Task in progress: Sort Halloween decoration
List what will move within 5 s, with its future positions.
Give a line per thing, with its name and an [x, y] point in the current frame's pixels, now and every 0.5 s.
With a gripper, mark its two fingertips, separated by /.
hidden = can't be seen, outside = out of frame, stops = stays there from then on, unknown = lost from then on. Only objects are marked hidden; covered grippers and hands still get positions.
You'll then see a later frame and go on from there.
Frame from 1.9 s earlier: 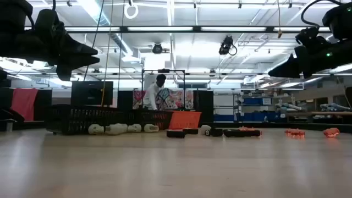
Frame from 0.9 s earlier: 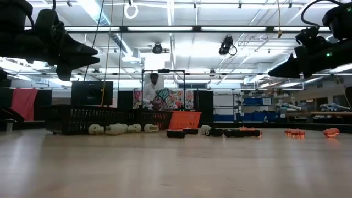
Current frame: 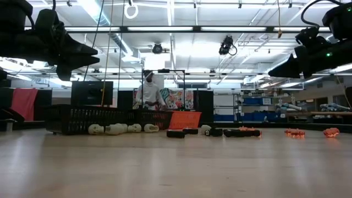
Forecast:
robot's left gripper: [97, 59]/[96, 52] [97, 59]/[96, 52] [97, 58]/[96, 52] [98, 49]/[96, 41] [96, 33]/[95, 27] [93, 21]/[90, 13] [90, 21]/[88, 12] [90, 26]/[88, 16] [101, 40]/[101, 31] [103, 46]/[105, 38] [106, 53]/[107, 45]
robot's right gripper: [269, 75]/[270, 76] [269, 75]/[270, 76] [269, 75]/[270, 76] [269, 75]/[270, 76] [269, 75]/[270, 76] [266, 62]/[268, 64] [271, 32]/[271, 38] [274, 27]/[273, 33] [247, 43]/[248, 49] [226, 69]/[229, 73] [235, 96]/[239, 97]

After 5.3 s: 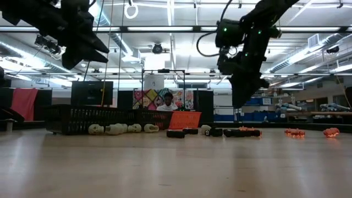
small orange Halloween decoration: [245, 130] [245, 130] [245, 130] [245, 130] [245, 130] [219, 117] [192, 92] [176, 73] [179, 72] [179, 86] [179, 105]
robot's left gripper: [107, 59]/[108, 51] [98, 84]/[102, 80] [97, 91]/[101, 87] [97, 90]/[101, 87] [97, 90]/[101, 87] [97, 90]/[101, 87] [97, 90]/[101, 87] [98, 90]/[102, 86] [99, 89]/[102, 86] [104, 85]/[108, 81] [104, 85]/[108, 81]
robot's right gripper: [235, 108]/[239, 109] [241, 114]/[248, 115] [241, 127]/[248, 127] [243, 133]/[248, 132] [242, 133]/[244, 132] [222, 119]/[225, 121] [185, 87]/[187, 91] [175, 73]/[177, 77] [178, 71]/[181, 73] [176, 85]/[179, 87] [175, 107]/[178, 109]

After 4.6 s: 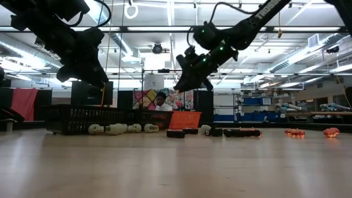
small orange Halloween decoration: [178, 90] [179, 109] hidden hidden hidden hidden hidden hidden hidden hidden hidden
robot's right gripper: [175, 90]/[178, 92] [176, 108]/[179, 110] [178, 111]/[183, 113] [175, 106]/[181, 108] [178, 102]/[183, 104] [191, 107]/[196, 109] [202, 122]/[207, 122] [208, 132]/[213, 132] [214, 131]/[218, 130] [223, 129]/[226, 128] [227, 129]/[231, 127]

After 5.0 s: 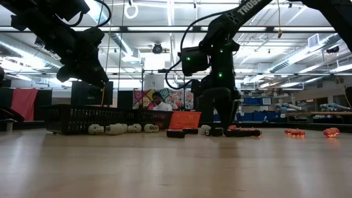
small orange Halloween decoration: [230, 129] hidden hidden hidden hidden [169, 99] [173, 104] hidden hidden hidden hidden
robot's left gripper: [104, 85]/[108, 81] [104, 85]/[108, 81] [104, 85]/[108, 81] [104, 85]/[108, 81] [104, 85]/[108, 80] [107, 82]/[111, 77] [107, 82]/[111, 77] [107, 82]/[111, 77] [107, 82]/[111, 77] [107, 82]/[111, 77] [118, 68]/[121, 62]
robot's right gripper: [227, 129]/[231, 127] [233, 134]/[236, 132] [231, 134]/[233, 133] [206, 119]/[208, 119] [173, 105]/[177, 106] [166, 97]/[170, 98] [171, 105]/[177, 106] [167, 100]/[172, 102] [167, 88]/[168, 90] [175, 98]/[175, 100] [182, 117]/[183, 118]

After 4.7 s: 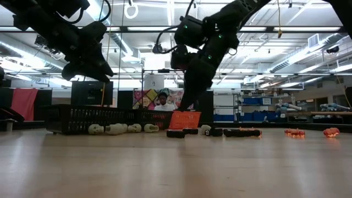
small black Halloween decoration: [190, 131] [190, 131] [189, 131] [189, 131] [188, 130] [186, 130] [177, 107] [178, 98] [179, 103] hidden hidden
robot's left gripper: [109, 79]/[113, 75] [122, 62]/[124, 55] [126, 52]/[127, 43] [132, 62]/[133, 52] [132, 61]/[133, 51] [132, 60]/[134, 49] [136, 64]/[138, 55] [135, 64]/[137, 54] [135, 63]/[137, 53] [135, 65]/[137, 56] [134, 68]/[136, 60]
robot's right gripper: [182, 109]/[182, 111] [183, 120]/[183, 120] [187, 128]/[187, 128] [189, 134]/[189, 133] [185, 132]/[185, 131] [184, 129]/[184, 129] [171, 102]/[172, 102] [175, 98]/[178, 98] [175, 104]/[179, 105] [179, 90]/[182, 93] [218, 100]/[221, 105]

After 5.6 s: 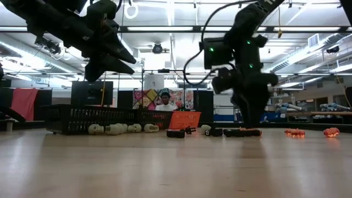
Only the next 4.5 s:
small orange Halloween decoration: [250, 131] [251, 131] [246, 127] [222, 109] [201, 96] [191, 90] [183, 86] [177, 91] [172, 100] hidden
robot's right gripper: [257, 128]/[251, 130] [254, 135]/[249, 134] [252, 131]/[249, 131] [222, 109]/[221, 109] [197, 96]/[198, 97] [187, 90]/[189, 91] [183, 85]/[186, 86] [168, 89]/[172, 90] [170, 107]/[175, 109] [172, 104]/[179, 107]

